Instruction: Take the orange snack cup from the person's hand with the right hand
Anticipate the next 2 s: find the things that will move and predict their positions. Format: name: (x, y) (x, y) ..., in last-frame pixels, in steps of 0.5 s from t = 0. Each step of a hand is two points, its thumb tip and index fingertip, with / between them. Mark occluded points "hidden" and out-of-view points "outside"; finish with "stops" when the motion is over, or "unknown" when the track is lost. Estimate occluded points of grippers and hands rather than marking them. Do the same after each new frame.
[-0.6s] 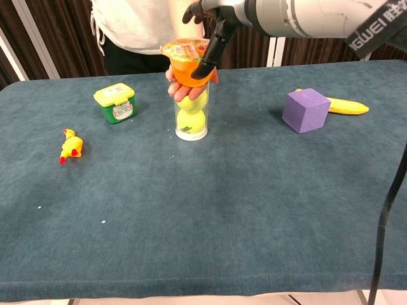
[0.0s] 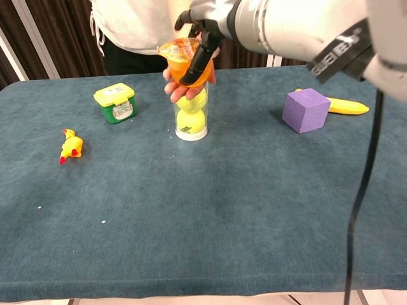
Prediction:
orange snack cup: (188, 61) (186, 37) (308, 80) (329, 155) (336, 175)
black and silver robot hand: (181, 82)/(177, 28) (176, 55)/(176, 14) (300, 102)/(289, 49) (325, 176)/(304, 127) (356, 189)/(321, 129)
human hand: (213, 82)/(188, 98) (211, 80)/(185, 87) (216, 79)/(186, 90) (220, 78)/(186, 90) (223, 78)/(187, 90)

